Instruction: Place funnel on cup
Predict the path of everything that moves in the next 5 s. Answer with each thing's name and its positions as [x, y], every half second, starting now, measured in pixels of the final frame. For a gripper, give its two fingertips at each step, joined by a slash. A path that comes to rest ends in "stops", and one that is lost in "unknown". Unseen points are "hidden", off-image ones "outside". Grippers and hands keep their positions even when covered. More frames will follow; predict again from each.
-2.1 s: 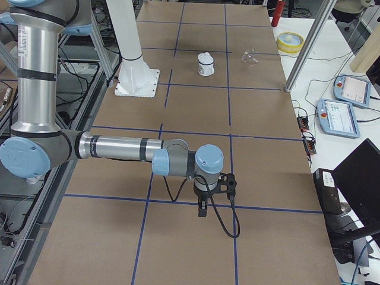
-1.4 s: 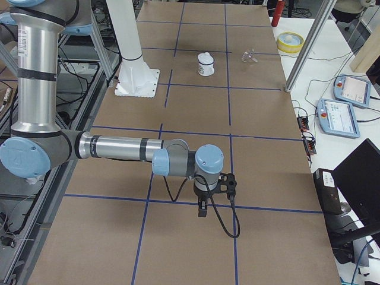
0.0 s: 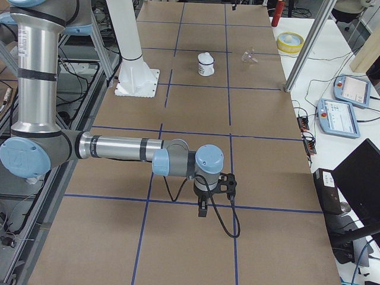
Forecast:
white round lid: [205, 58] [205, 58] [205, 58] [205, 58] [205, 58] [205, 58] [205, 58] [205, 58] [203, 53] [200, 48] [197, 43]
robot's left gripper: [233, 11]/[232, 14] [221, 35]/[222, 40] [212, 47]/[213, 53] [208, 50]/[208, 57] [206, 52]/[207, 59] [206, 53]/[207, 60] [205, 54]/[206, 60] [205, 56]/[205, 58] [205, 50]/[206, 53] [201, 37]/[201, 39] [196, 42]/[196, 44]

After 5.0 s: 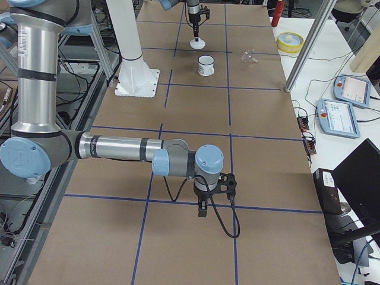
white round lid: [197, 43] [197, 48] [197, 53] [197, 57] stops
robot's left gripper: [196, 42]/[196, 44] [197, 52]/[197, 54] [197, 53]/[196, 56] [197, 54]/[197, 56] [202, 45]/[202, 51] [220, 32]/[225, 33] [237, 42]/[246, 36] [246, 49]/[255, 43] [248, 52]/[256, 48] [252, 52]/[253, 51] [254, 47]/[255, 47]

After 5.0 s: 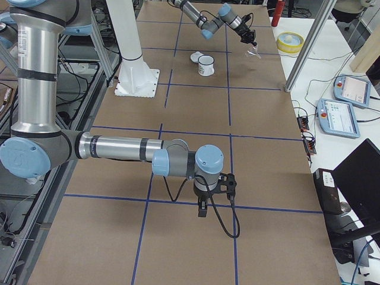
clear funnel: [252, 52] [239, 42] [225, 33] [217, 37] [211, 46] [207, 52] [207, 55] [206, 57] stops
robot's left gripper: [254, 47]/[255, 47] [251, 35]/[251, 35] [229, 29]/[229, 29] [210, 42]/[210, 42] [209, 51]/[209, 52] [207, 58]/[207, 59] [207, 61]/[207, 61] [208, 62]/[208, 63] [208, 62]/[208, 63] [210, 46]/[209, 53] [227, 14]/[224, 21]

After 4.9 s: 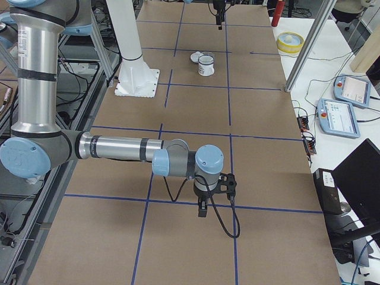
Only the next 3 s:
robot's left gripper: [222, 24]/[220, 31] outside/[228, 1] outside outside stops

